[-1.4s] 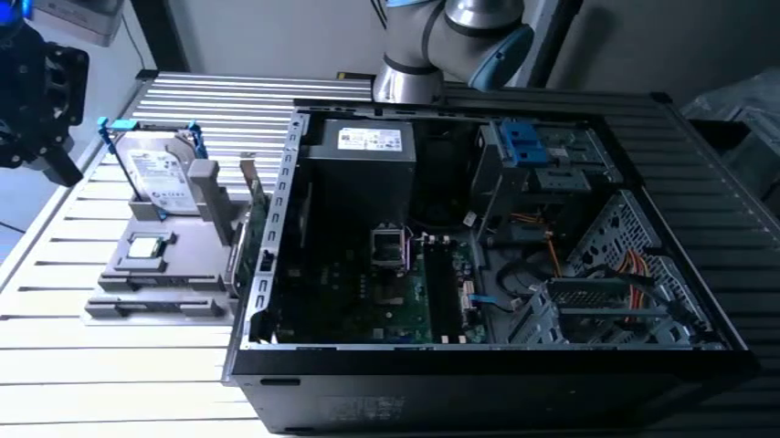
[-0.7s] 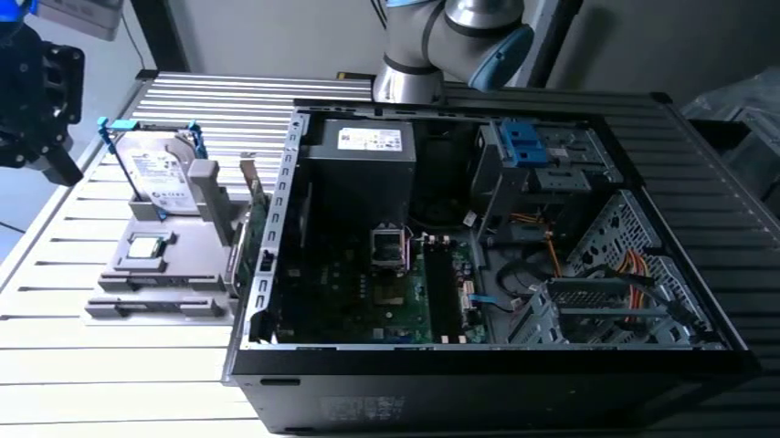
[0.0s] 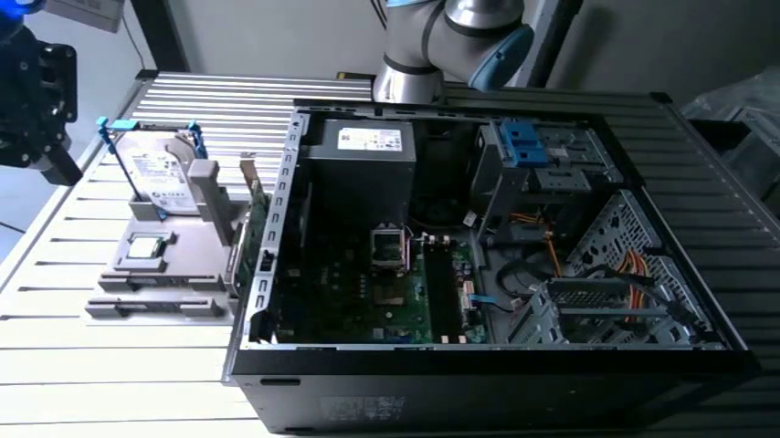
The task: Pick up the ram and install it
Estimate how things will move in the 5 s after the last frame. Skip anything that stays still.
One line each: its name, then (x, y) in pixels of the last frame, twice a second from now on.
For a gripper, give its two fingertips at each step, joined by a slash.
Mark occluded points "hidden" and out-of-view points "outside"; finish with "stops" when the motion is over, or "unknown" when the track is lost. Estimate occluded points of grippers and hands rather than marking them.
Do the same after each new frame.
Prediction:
gripper: (69, 179)/(69, 179) (69, 179)/(69, 179) (69, 179)/(69, 179) (68, 179)/(68, 179) (68, 179)/(68, 179) (80, 135)/(37, 208) (80, 135)/(37, 208) (80, 135)/(37, 208) (82, 137)/(39, 210) stops

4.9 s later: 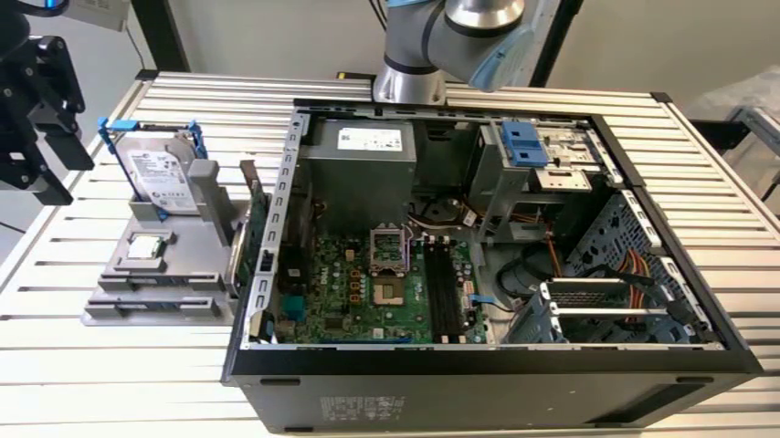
gripper: (86, 140)/(40, 213) (87, 141)/(41, 214) (88, 143)/(43, 216) (89, 146)/(45, 218) (91, 148)/(46, 220) (91, 148)/(46, 220) (92, 150)/(48, 222) (93, 152)/(49, 224) (94, 154)/(51, 226) stops

